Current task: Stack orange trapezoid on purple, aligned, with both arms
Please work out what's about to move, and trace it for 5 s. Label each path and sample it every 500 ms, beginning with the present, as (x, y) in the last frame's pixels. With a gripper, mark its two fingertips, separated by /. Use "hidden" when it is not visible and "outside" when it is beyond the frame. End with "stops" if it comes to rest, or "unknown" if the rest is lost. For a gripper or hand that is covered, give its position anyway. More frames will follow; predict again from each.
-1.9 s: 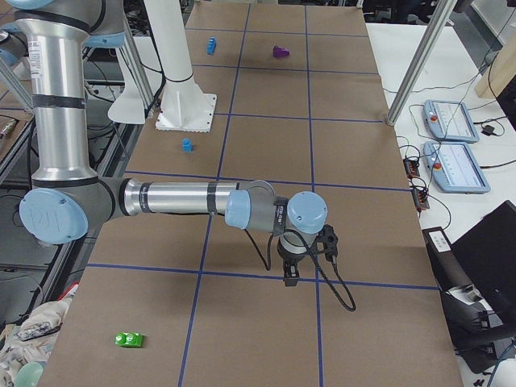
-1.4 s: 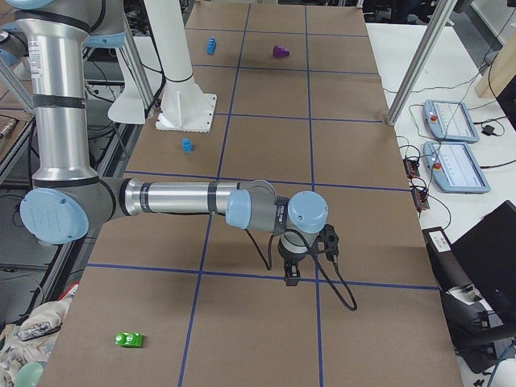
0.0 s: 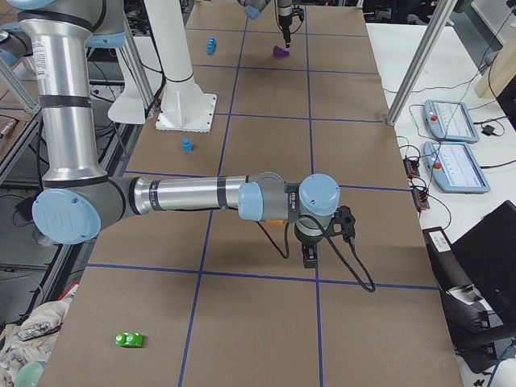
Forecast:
purple trapezoid block: (281, 52) (281, 52) (281, 52) (281, 52) (290, 67) (298, 82) (300, 100) (298, 108) (297, 116) stops
robot's left gripper: (284, 41)/(286, 50) (277, 44)/(279, 53) (274, 49)/(276, 57) (275, 53)/(275, 57) (284, 60)/(284, 63) (292, 80)/(291, 83) (296, 105)/(293, 109) (295, 112)/(292, 115) (292, 113)/(289, 118) (303, 101)/(298, 111) (312, 89)/(308, 98)
robot's right gripper: (303, 232)/(307, 261) (303, 231)/(307, 260) (303, 231)/(307, 260) (303, 231)/(306, 260) (303, 231)/(306, 260) (300, 234)/(303, 263) (304, 227)/(304, 253) (297, 214)/(293, 238) (290, 205)/(287, 229) (286, 195)/(284, 217) (278, 199)/(278, 219)

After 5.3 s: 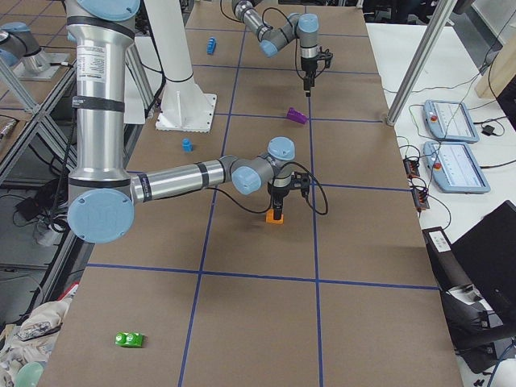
orange trapezoid block: (274, 217) (274, 217) (276, 209) (281, 186) (292, 143) (299, 108) stops
robot's left gripper: (313, 86)/(309, 95) (313, 85)/(310, 94) (315, 83)/(311, 92) (320, 64)/(315, 74) (316, 34)/(310, 44) (313, 14)/(307, 23) stops
robot's right gripper: (274, 203)/(274, 221) (274, 208)/(274, 226) (272, 210)/(272, 217) (279, 185)/(279, 192) (297, 133)/(296, 140) (298, 104)/(296, 109) (298, 101)/(296, 105) (298, 102)/(296, 106) (296, 104)/(293, 108) stops

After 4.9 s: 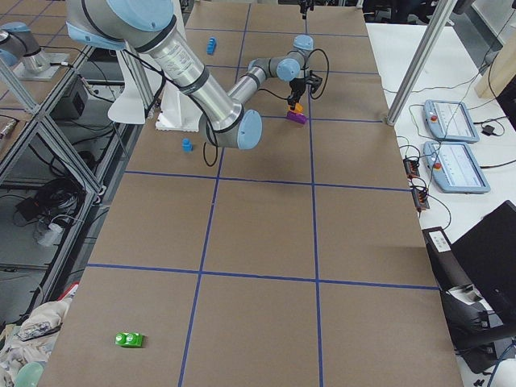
robot's left gripper: (311, 12)/(304, 20) (311, 12)/(304, 21) (311, 12)/(304, 21) (311, 12)/(304, 21) (311, 12)/(304, 21) (311, 12)/(303, 20) (310, 2)/(302, 9) outside outside stops
robot's right gripper: (295, 106)/(292, 110) (295, 108)/(292, 111) (294, 108)/(292, 112) (294, 109)/(291, 113) (296, 106)/(292, 112) (304, 89)/(296, 101) (308, 104)/(303, 120) (311, 151)/(310, 171) (304, 208)/(304, 233) (301, 244)/(303, 271) (298, 241)/(297, 270)

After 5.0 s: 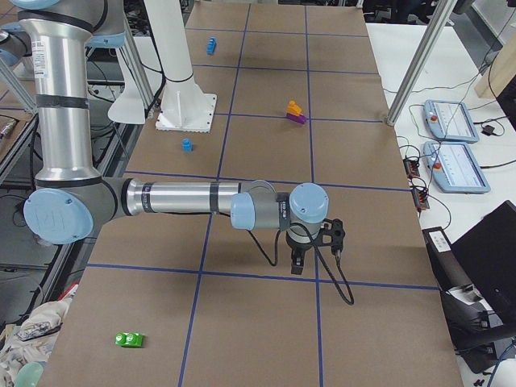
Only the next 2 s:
robot's right gripper: (298, 240)/(296, 268) (291, 245)/(291, 273) stops

